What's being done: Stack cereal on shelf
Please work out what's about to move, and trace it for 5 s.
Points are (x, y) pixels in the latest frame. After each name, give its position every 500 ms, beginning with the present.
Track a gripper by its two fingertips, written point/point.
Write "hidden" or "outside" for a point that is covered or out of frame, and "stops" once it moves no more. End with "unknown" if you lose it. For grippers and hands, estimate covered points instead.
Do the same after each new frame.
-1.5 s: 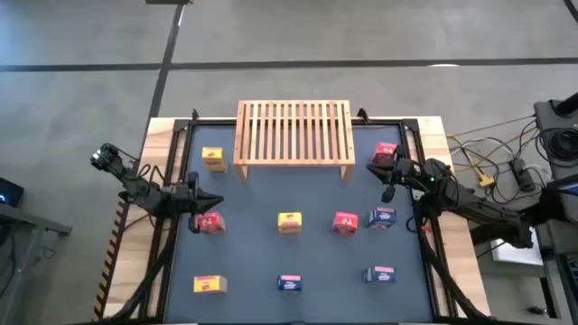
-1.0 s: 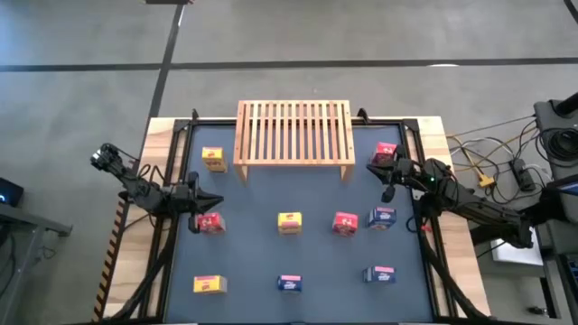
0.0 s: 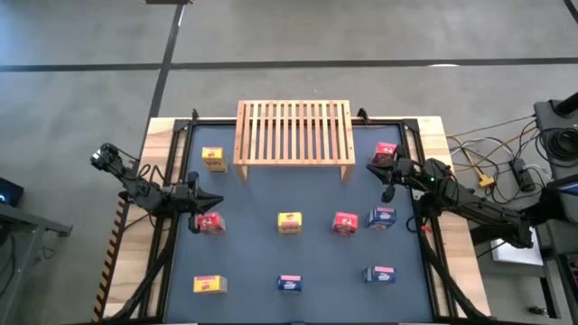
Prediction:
robot's left gripper: (223, 199)/(223, 199) (223, 199)/(223, 199) (223, 199)/(223, 199) (223, 199)/(223, 199) (223, 199)/(223, 199) (223, 199)/(223, 199) (223, 199)/(223, 199) (223, 199)/(223, 199) (222, 197)/(222, 197) (200, 159)/(202, 166) (182, 135)/(191, 151)

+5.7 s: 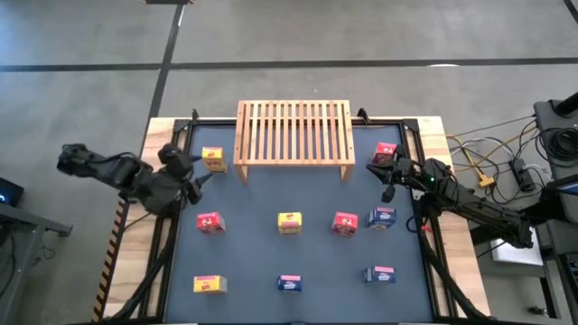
robot's left gripper: (204, 158)/(213, 173) (202, 148)/(211, 163) (200, 142)/(209, 156) (200, 138)/(208, 153) (203, 133)/(210, 145) (200, 128)/(209, 140) (206, 131)/(213, 144) (200, 116)/(207, 131) (203, 135)/(208, 150) (211, 142)/(211, 157) (209, 143)/(210, 159)

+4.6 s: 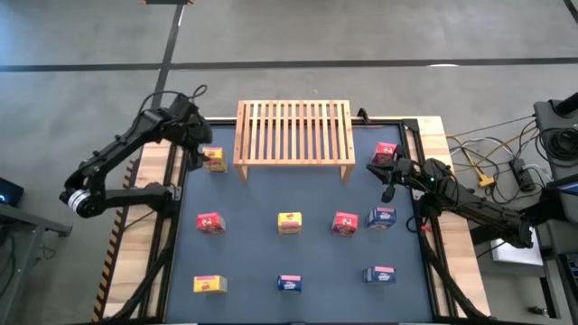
yellow cereal box: (214, 160) (214, 160) (214, 160) (213, 158) (211, 143) (217, 127) (226, 110) (243, 97) (250, 93) (251, 96) (250, 98)
robot's left gripper: (210, 144)/(210, 159) (210, 145)/(211, 160) (211, 150)/(211, 160) (210, 150)/(211, 158) (208, 135)/(209, 144) (210, 109)/(211, 119) (219, 105)/(221, 114) (238, 88)/(239, 97) (244, 84)/(244, 93) (245, 90)/(245, 98) (246, 88)/(246, 99)

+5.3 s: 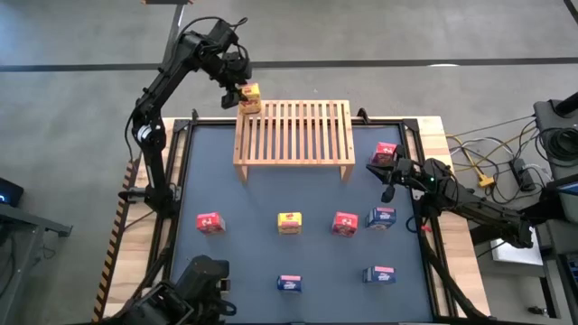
robot's left gripper: (248, 89)/(247, 101) (249, 90)/(248, 98) (251, 91)/(250, 98) (252, 90)/(252, 98) (252, 90)/(252, 98) (254, 92)/(253, 100) (253, 90)/(252, 101) (249, 81)/(249, 94) (242, 80)/(242, 93) (228, 95)/(227, 109) (217, 150)/(215, 161)

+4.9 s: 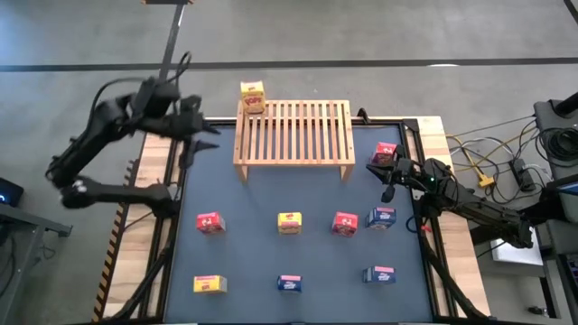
robot's left gripper: (220, 136)/(219, 147) (212, 166)/(212, 174) (206, 178)/(204, 186) (207, 178)/(206, 186) (213, 182)/(210, 189) (219, 195)/(216, 201) (214, 203)/(212, 209) (208, 197)/(206, 203) (200, 197)/(200, 203) (200, 198)/(199, 207) (204, 198)/(204, 212)

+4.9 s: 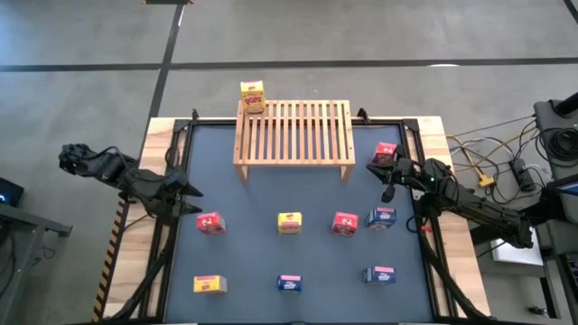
robot's left gripper: (203, 197)/(203, 211) (206, 206)/(203, 220) (204, 209)/(201, 224) (194, 237)/(191, 253) (195, 257)/(192, 275) (197, 267)/(195, 286) (197, 267)/(195, 291) (195, 266)/(193, 290) (196, 268)/(194, 291) (198, 275)/(197, 298) (197, 275)/(197, 298)

